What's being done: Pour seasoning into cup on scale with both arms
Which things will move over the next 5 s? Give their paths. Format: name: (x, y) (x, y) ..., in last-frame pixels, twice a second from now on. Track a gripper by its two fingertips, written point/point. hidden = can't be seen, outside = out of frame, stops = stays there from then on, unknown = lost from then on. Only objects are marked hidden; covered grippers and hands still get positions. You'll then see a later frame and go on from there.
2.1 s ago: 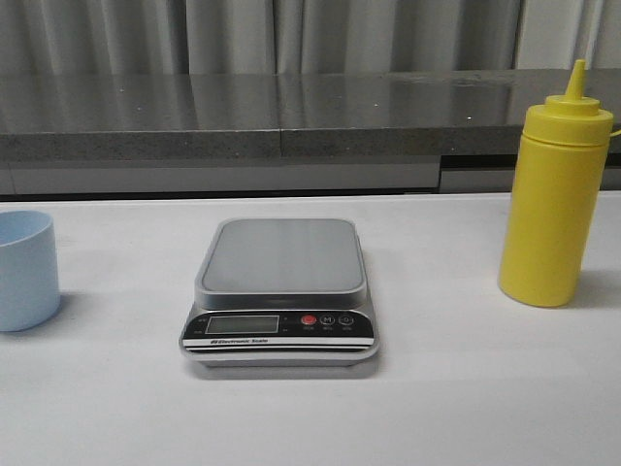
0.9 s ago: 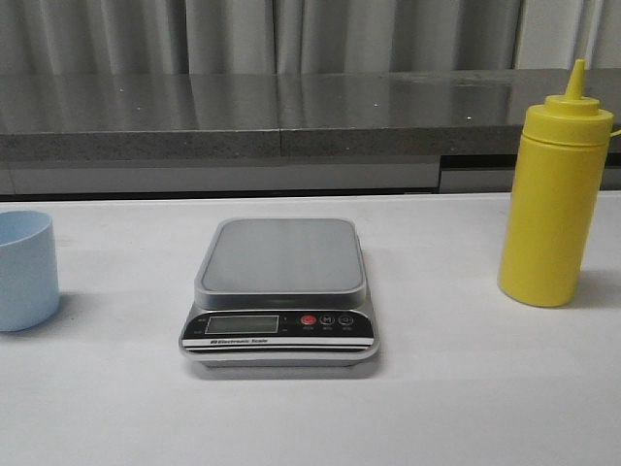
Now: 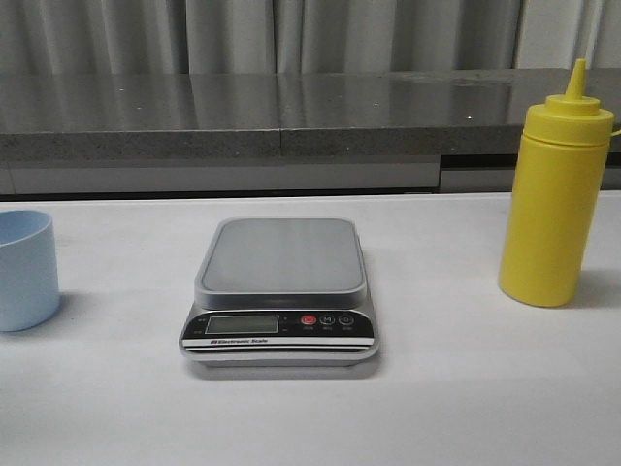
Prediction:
light blue cup: (14, 271) (14, 271) (14, 271) (11, 269) (3, 255) (57, 190) (167, 134) (249, 189) (267, 204) stops
robot's left gripper: outside outside outside outside outside outside (142, 108)/(146, 108) (214, 190)/(217, 190) (204, 199)/(231, 199) (199, 166)/(233, 165) (170, 50)/(176, 49)

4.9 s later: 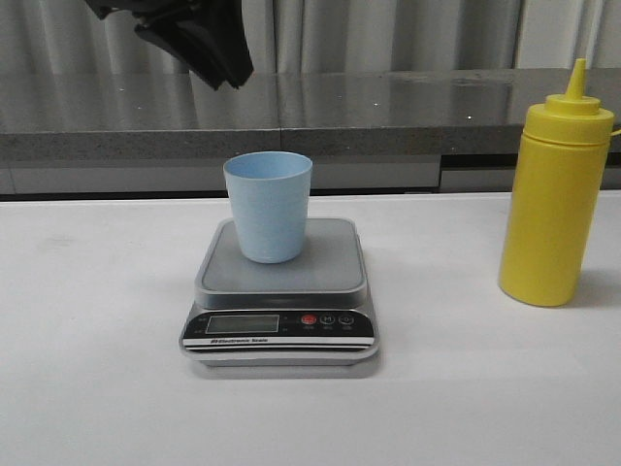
robot's left gripper: (179, 69)/(195, 67) (56, 28)/(56, 28) outside outside stops
robot's right gripper: outside outside outside outside outside outside outside outside (564, 221)/outside (532, 223)/(604, 222) (535, 231)/(595, 230)

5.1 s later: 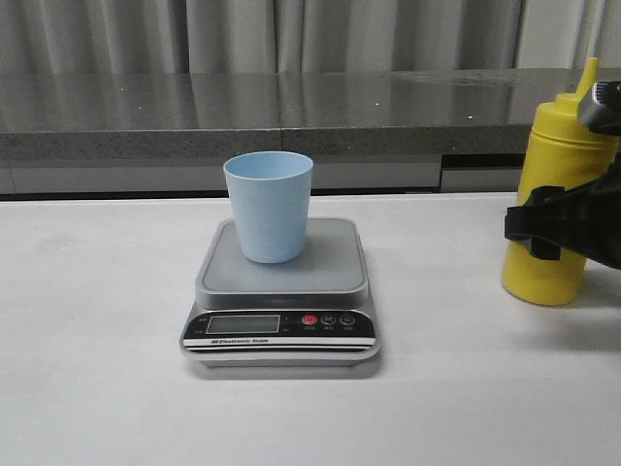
yellow squeeze bottle: (561, 195) (508, 151) (463, 128) (417, 105) (413, 110) (408, 116) (390, 105) (372, 94) (401, 73) (445, 76) (478, 100)
robot's right gripper: (535, 230)/(594, 230) (486, 192)/(538, 179) (446, 150)/(483, 113) (435, 147)/(446, 92) (432, 148)/(429, 89) (436, 125)/(418, 69) (425, 104)/(401, 48) (398, 116)/(400, 55) (380, 101)/(424, 61) (441, 132)/(491, 104) (466, 135)/(522, 120)

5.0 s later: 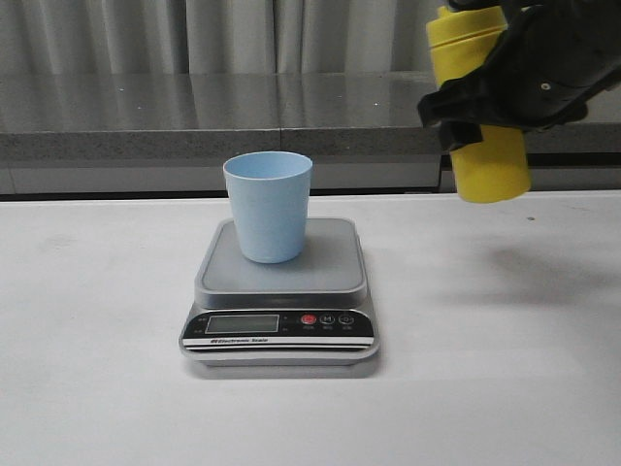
yellow squeeze bottle: (478, 100) (490, 129) (507, 141) (521, 163) (535, 184) (540, 188) (548, 191) stops
robot's right gripper: (466, 135)/(522, 120) (475, 168)/(526, 154) (491, 180)/(542, 170) (520, 198)/(573, 193) (514, 213)/(576, 208) (526, 229)/(593, 223) (597, 192)/outside outside outside outside outside

